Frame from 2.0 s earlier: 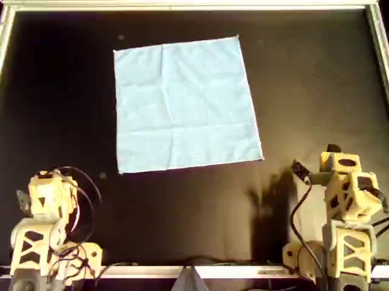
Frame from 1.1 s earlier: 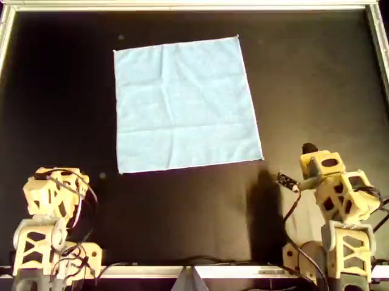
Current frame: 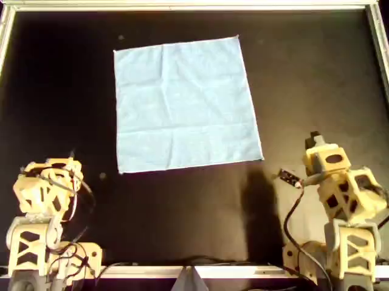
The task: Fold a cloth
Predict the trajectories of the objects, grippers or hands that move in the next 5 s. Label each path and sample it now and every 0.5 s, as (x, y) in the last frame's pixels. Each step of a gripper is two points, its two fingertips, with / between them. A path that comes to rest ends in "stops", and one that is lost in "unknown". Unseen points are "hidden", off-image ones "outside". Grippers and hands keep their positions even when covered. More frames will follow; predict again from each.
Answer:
left gripper: (74, 152)/(72, 152) (84, 159)/(80, 158) (113, 176)/(109, 173) (117, 176)/(113, 170) (123, 172)/(119, 165) (127, 168)/(122, 158) (131, 163)/(126, 152) (131, 162)/(127, 152) (131, 160)/(129, 157) (129, 160)/(127, 157) (126, 159)/(124, 157)
right gripper: (308, 140)/(315, 132) (288, 145)/(291, 133) (267, 170)/(266, 161) (263, 166)/(263, 158) (257, 161)/(255, 152) (254, 157)/(251, 147) (252, 154)/(250, 143) (252, 152)/(250, 145) (252, 151)/(251, 148) (256, 154)/(255, 151) (260, 157)/(260, 155)

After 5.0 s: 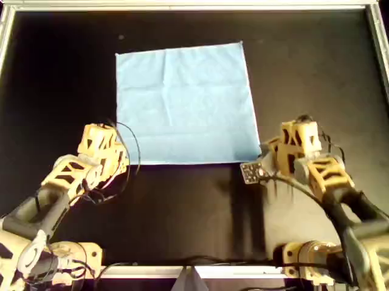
light blue cloth: (185, 107) (187, 103) (189, 99) (191, 95) (190, 92) (189, 88) (188, 85) (187, 83) stops
left gripper: (126, 159)/(124, 157) (125, 145)/(123, 143) (124, 130)/(123, 128) (124, 116)/(122, 114) (122, 103)/(120, 101) (120, 89)/(118, 87) (120, 80)/(118, 78) (123, 75)/(121, 73) (123, 74)/(121, 72) (123, 71)/(121, 68) (123, 69)/(120, 64)
right gripper: (260, 157)/(260, 155) (261, 150)/(261, 147) (262, 143)/(263, 140) (262, 133)/(263, 130) (257, 112)/(258, 109) (252, 91)/(253, 88) (249, 79)/(249, 76) (246, 73)/(246, 70) (243, 72)/(243, 69) (244, 65)/(245, 62) (246, 64)/(247, 58)

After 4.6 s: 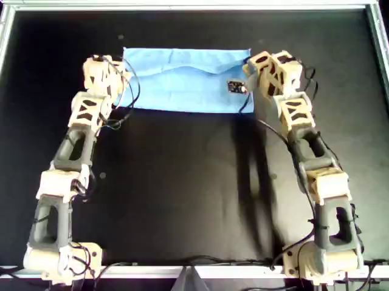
left gripper: (123, 70)/(122, 67) (123, 69)/(120, 63) (119, 64)/(115, 56) (95, 55)/(90, 46) (50, 89)/(45, 83) (50, 149)/(46, 149) (83, 146)/(79, 146) (86, 151)/(82, 151) (93, 149)/(89, 147) (97, 137)/(93, 133) (108, 128)/(104, 122)
right gripper: (244, 64)/(245, 60) (246, 65)/(248, 57) (254, 61)/(256, 50) (284, 50)/(289, 37) (321, 88)/(330, 79) (316, 129)/(324, 123) (302, 145)/(307, 138) (291, 147)/(296, 140) (279, 148)/(284, 138) (268, 141)/(272, 130) (257, 129)/(260, 118)

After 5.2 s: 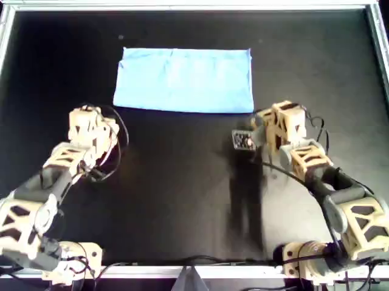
light blue cloth: (185, 81) (185, 81) (185, 81) (185, 81) (185, 81) (185, 81) (185, 82) (184, 85) (184, 89) (185, 101) (186, 113)
left gripper: (115, 126)/(111, 119) (117, 118)/(112, 112) (118, 112)/(114, 104) (122, 107)/(117, 98) (124, 103)/(120, 93) (125, 101)/(122, 95) (124, 103)/(122, 100) (124, 108)/(122, 105) (123, 113)/(121, 110) (121, 123)/(120, 120) (120, 135)/(118, 133)
right gripper: (253, 123)/(255, 113) (251, 119)/(253, 109) (247, 115)/(249, 106) (243, 111)/(245, 102) (243, 109)/(244, 100) (244, 108)/(245, 102) (245, 108)/(246, 104) (246, 108)/(247, 105) (248, 109)/(249, 105) (253, 117)/(254, 113) (256, 129)/(257, 126)

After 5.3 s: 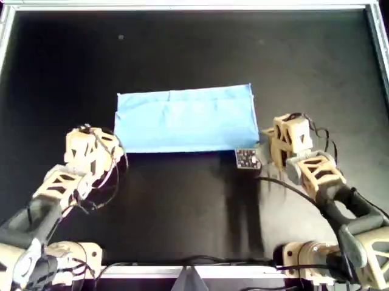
light blue cloth: (187, 121) (187, 126) (188, 132) (192, 137) (196, 139) stops
left gripper: (119, 144)/(117, 142) (118, 152)/(117, 149) (118, 159)/(116, 157) (117, 164)/(114, 159) (117, 164)/(113, 157) (113, 159)/(109, 154) (107, 154)/(103, 153) (102, 160)/(98, 158) (95, 162)/(92, 161) stops
right gripper: (258, 139)/(259, 136) (259, 145)/(260, 142) (260, 152)/(261, 148) (262, 157)/(263, 150) (263, 161)/(265, 150) (268, 163)/(271, 153) (283, 158)/(288, 150) (302, 148)/(307, 143) (303, 148)/(308, 143) (293, 156)/(299, 148) (276, 176)/(281, 167)

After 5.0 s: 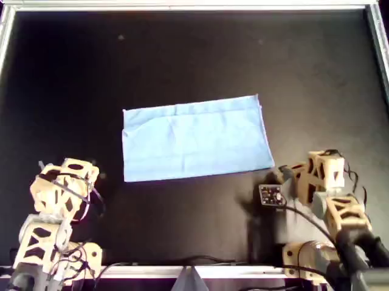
light blue cloth: (196, 139) (196, 139) (196, 139) (196, 139) (196, 139) (196, 139) (196, 139) (194, 138) (181, 137) (168, 135) (160, 140)
right gripper: (276, 176)/(281, 167) (268, 173)/(271, 163) (264, 168)/(263, 158) (263, 165)/(261, 155) (264, 164)/(262, 156) (264, 163)/(262, 158) (265, 162)/(265, 159) (264, 145)/(264, 142) (219, 135)/(219, 132) (170, 137)/(170, 134) (139, 147)/(138, 144)

